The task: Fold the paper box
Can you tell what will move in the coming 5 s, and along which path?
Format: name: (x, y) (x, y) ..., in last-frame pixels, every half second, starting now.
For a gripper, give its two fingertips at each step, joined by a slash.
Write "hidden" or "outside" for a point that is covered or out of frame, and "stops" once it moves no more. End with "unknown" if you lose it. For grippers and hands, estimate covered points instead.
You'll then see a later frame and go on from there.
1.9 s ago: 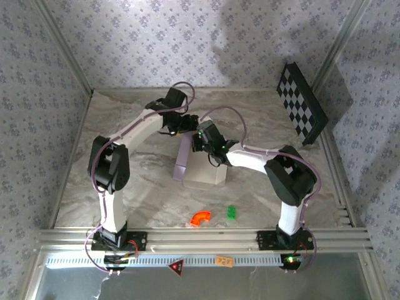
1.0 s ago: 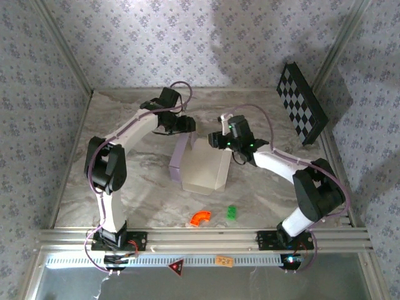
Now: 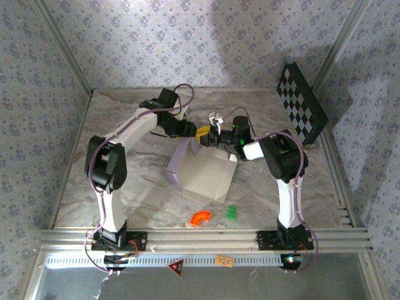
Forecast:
purple paper box: (201, 169) (203, 174) (205, 176) (204, 176) (203, 172) (204, 167) (215, 159) (217, 165) stops
robot's left gripper: (185, 137)/(195, 136) (188, 139)/(197, 139) (191, 142)/(200, 142) (194, 141)/(204, 141) (192, 142)/(204, 141) (182, 132)/(197, 130) (164, 141)/(179, 138) (167, 159)/(181, 156) (167, 160)/(181, 156) (166, 161)/(181, 157) (165, 162)/(179, 158)
robot's right gripper: (195, 136)/(197, 132) (199, 145)/(201, 141) (200, 147)/(202, 144) (199, 146)/(199, 145) (196, 144)/(196, 143) (200, 138)/(201, 138) (211, 134)/(212, 133) (219, 148)/(219, 148) (219, 149)/(219, 149) (212, 150)/(213, 144) (207, 149)/(207, 145)

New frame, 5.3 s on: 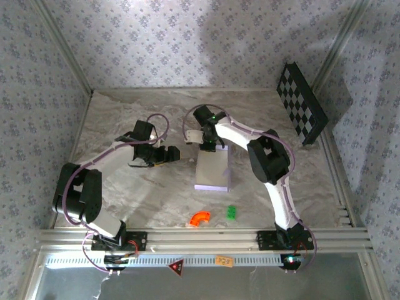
purple paper box: (214, 166) (214, 165) (214, 165) (214, 165) (214, 165) (214, 164) (213, 160) (205, 158) (198, 159) stops
robot's left gripper: (164, 162)/(179, 158) (163, 163)/(178, 158) (159, 158)/(174, 154) (157, 158)/(172, 153) (148, 155)/(164, 151) (141, 154)/(158, 151) (132, 152)/(153, 148) (134, 153)/(153, 148) (139, 152)/(156, 147) (144, 145)/(160, 142) (153, 145)/(167, 146)
robot's right gripper: (205, 148)/(205, 147) (202, 147)/(202, 146) (194, 141)/(194, 132) (195, 119)/(203, 111) (215, 135)/(228, 131) (223, 141)/(224, 140) (213, 140)/(214, 140) (199, 135)/(199, 135) (193, 135)/(193, 124) (215, 122)/(224, 109) (229, 144)/(237, 135)

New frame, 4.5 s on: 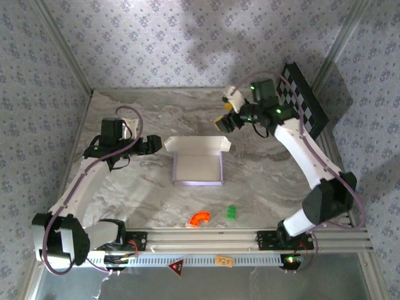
purple paper box: (198, 160) (198, 160) (198, 159) (198, 158) (198, 155) (198, 155) (198, 155) (197, 152) (197, 147) (198, 140) (200, 139)
robot's left gripper: (144, 145)/(160, 142) (153, 145)/(167, 146) (158, 147)/(171, 149) (165, 143)/(173, 146) (169, 143)/(172, 144) (160, 139)/(173, 142) (168, 135)/(175, 138) (171, 136)/(173, 137) (172, 131)/(173, 131) (177, 124)/(178, 124) (178, 126)/(181, 126)
robot's right gripper: (215, 122)/(224, 109) (229, 144)/(237, 136) (226, 151)/(232, 143) (225, 146)/(227, 143) (225, 144)/(226, 143) (225, 143)/(225, 143) (225, 144)/(225, 143) (222, 139)/(223, 138) (221, 132)/(221, 132) (223, 126)/(223, 126) (224, 130)/(225, 130)

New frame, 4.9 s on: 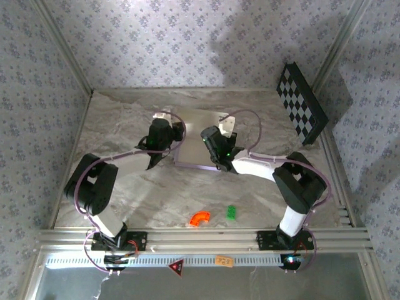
robot's left gripper: (178, 123)/(180, 123) (177, 132)/(180, 132) (177, 146)/(181, 146) (156, 133)/(168, 134) (156, 128)/(168, 131) (164, 116)/(173, 120) (174, 119)/(175, 119) (173, 122)/(173, 122) stops
robot's right gripper: (224, 128)/(225, 128) (224, 135)/(224, 135) (223, 140)/(224, 140) (220, 137)/(221, 137) (219, 134)/(220, 134) (222, 133)/(223, 133) (223, 134)/(223, 133) (220, 132)/(223, 129) (221, 129)/(222, 129) (220, 121)/(220, 121) (220, 126)/(220, 126)

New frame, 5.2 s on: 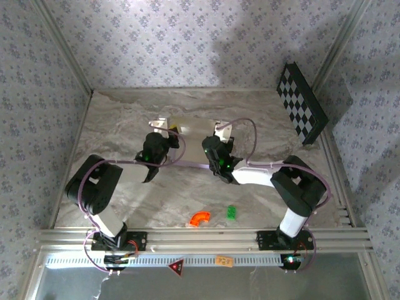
purple paper box: (196, 142) (193, 151) (188, 157) (187, 159) (189, 157) (190, 155) stops
robot's left gripper: (175, 126)/(175, 126) (172, 138)/(174, 138) (167, 147)/(172, 147) (157, 150)/(168, 153) (149, 141)/(163, 145) (167, 123)/(180, 128) (171, 132)/(182, 136) (174, 146)/(183, 148) (177, 158)/(186, 160) (171, 148)/(180, 149) (175, 154)/(182, 154)
robot's right gripper: (220, 129)/(220, 129) (218, 140)/(219, 140) (213, 148)/(213, 148) (209, 148)/(210, 148) (212, 145)/(213, 144) (214, 144)/(217, 143) (219, 155)/(229, 152) (238, 145)/(248, 145) (218, 140)/(226, 139) (207, 148)/(213, 148) (204, 157)/(210, 157)

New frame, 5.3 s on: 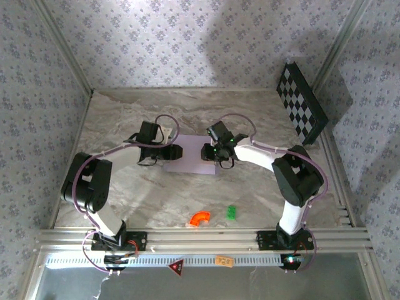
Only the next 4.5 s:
purple paper box: (191, 154) (193, 154) (194, 154) (195, 157) (196, 162) (196, 162) (197, 163) (199, 167) (202, 171) (202, 171)
robot's left gripper: (176, 153)/(182, 153) (164, 146)/(174, 145) (169, 161)/(176, 159) (172, 163)/(176, 163) (166, 168)/(176, 166) (168, 149)/(178, 147) (172, 152)/(177, 151) (173, 172)/(181, 171) (169, 166)/(178, 166) (178, 153)/(186, 154)
robot's right gripper: (204, 156)/(210, 156) (210, 153)/(219, 154) (211, 159)/(219, 160) (215, 159)/(219, 160) (215, 161)/(224, 162) (215, 148)/(223, 149) (213, 145)/(217, 145) (206, 145)/(213, 144) (211, 142)/(222, 140) (220, 157)/(237, 159)

